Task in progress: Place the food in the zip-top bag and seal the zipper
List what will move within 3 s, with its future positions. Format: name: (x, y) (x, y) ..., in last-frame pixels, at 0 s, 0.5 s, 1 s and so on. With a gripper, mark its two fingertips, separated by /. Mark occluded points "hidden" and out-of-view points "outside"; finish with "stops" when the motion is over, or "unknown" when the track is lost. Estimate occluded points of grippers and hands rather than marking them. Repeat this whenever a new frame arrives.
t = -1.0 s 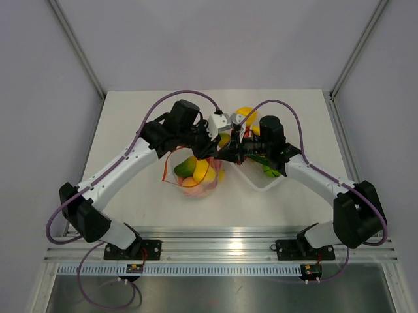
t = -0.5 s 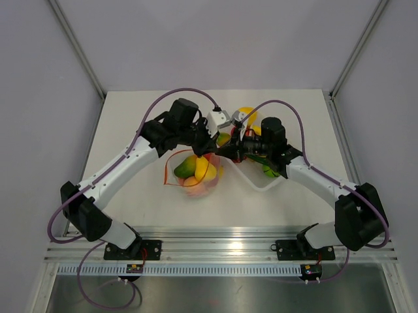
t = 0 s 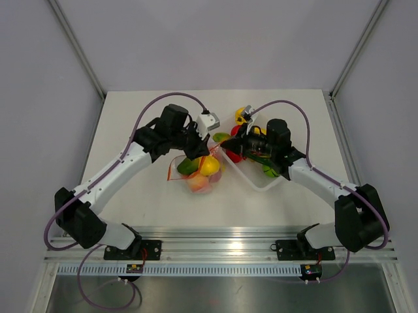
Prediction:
clear zip-top bag of food with orange zipper: (197, 171) (205, 167) (205, 163) (199, 156) (178, 130) (165, 159) (165, 160)
robot's left gripper: (208, 153)/(208, 153) (195, 162)/(195, 163) (181, 171)/(181, 171) (175, 171)/(175, 171) (156, 136)/(156, 136) (144, 148)/(167, 152) (148, 148)/(171, 151)
robot's right gripper: (222, 143)/(222, 143) (228, 136)/(228, 136) (229, 130)/(229, 130) (225, 126)/(225, 126) (202, 98)/(203, 98) (209, 119)/(222, 112) (264, 132)/(288, 134)

